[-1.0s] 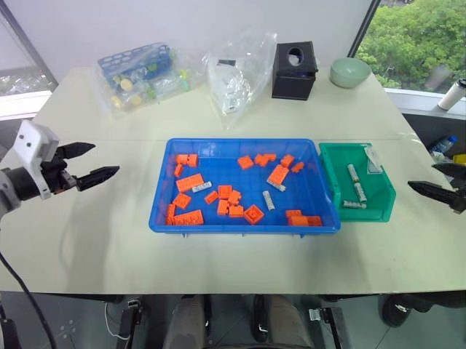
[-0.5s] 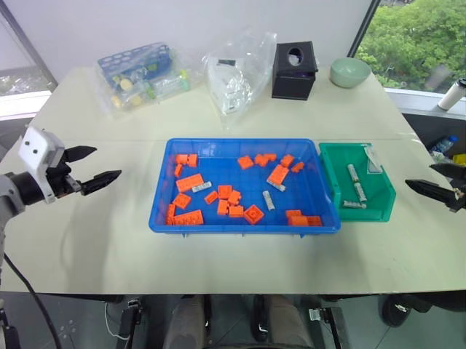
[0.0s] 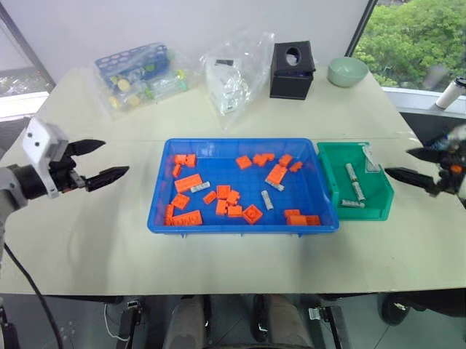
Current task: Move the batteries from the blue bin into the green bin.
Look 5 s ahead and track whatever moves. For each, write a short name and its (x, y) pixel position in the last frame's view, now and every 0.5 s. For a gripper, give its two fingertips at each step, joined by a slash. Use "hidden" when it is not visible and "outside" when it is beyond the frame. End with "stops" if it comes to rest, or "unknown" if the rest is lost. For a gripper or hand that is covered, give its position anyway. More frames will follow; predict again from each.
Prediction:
white battery: (201, 187) (201, 187) (197, 188) (192, 188) (278, 178) (344, 187) hidden hidden hidden (350, 196) (352, 202)
white battery: (267, 200) (267, 200) (267, 200) (267, 200) (267, 200) (267, 200) (267, 200) (267, 200) (307, 181) (353, 162) (337, 174)
left gripper: (106, 142)/(130, 167) (147, 160)/(159, 194) (142, 164)/(156, 196) (144, 156)/(159, 188) (160, 156)/(172, 188) (173, 153)/(183, 185) (177, 156)/(186, 188) (179, 156)/(188, 189) (185, 154)/(193, 188) (194, 152)/(201, 187) (196, 149)/(203, 183)
right gripper: (406, 151)/(384, 169) (233, 135)/(226, 165) (198, 177)/(197, 193) (197, 184)/(196, 190) (282, 176)/(281, 180) (363, 161)/(344, 173) (284, 174)/(264, 188) (271, 193)/(256, 201) (306, 179)/(302, 183) (347, 142)/(338, 154) (316, 131)/(303, 153)

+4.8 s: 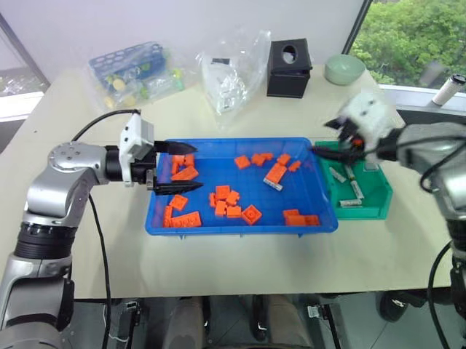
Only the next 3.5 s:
white battery: (272, 184) (272, 185) (272, 185) hidden (272, 185) (271, 186) (269, 189) (335, 175)
long orange brick: (276, 174) (277, 172) (277, 170) (230, 171) (195, 180) (192, 186) stops
left gripper: (197, 150)/(204, 184) (193, 148)/(201, 183) (189, 146)/(198, 182) (188, 143)/(198, 178) (191, 143)/(200, 178) (195, 145)/(204, 180) (198, 147)/(206, 181) (197, 153)/(205, 186)
right gripper: (324, 124)/(309, 148) (304, 141)/(295, 159) (285, 158)/(282, 170) (236, 165)/(235, 173) (252, 173)/(243, 182) (280, 181)/(266, 192) (275, 188)/(267, 193) (337, 177)/(332, 181)

